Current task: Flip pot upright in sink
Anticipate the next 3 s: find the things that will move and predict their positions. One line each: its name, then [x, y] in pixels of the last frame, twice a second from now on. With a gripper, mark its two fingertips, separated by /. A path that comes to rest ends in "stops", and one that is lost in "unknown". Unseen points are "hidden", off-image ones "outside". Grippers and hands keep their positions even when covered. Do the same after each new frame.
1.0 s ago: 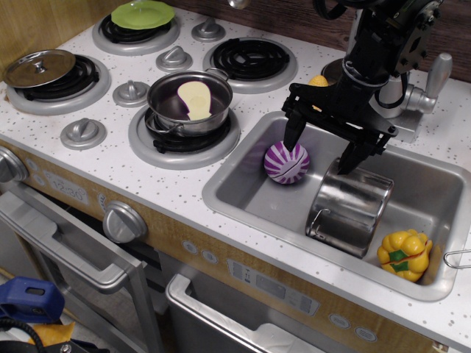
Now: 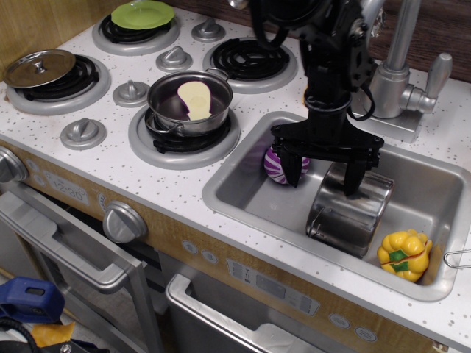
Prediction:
steel pot: [350, 209] [355, 204] [361, 202] [354, 197] [346, 191] [325, 198] [290, 201]
black gripper: [294, 186]/[349, 195] [308, 185]/[362, 185] [332, 189]/[386, 179] [336, 183]/[379, 179] [340, 178]/[372, 179] [331, 184]/[361, 191] [297, 201]/[344, 215]

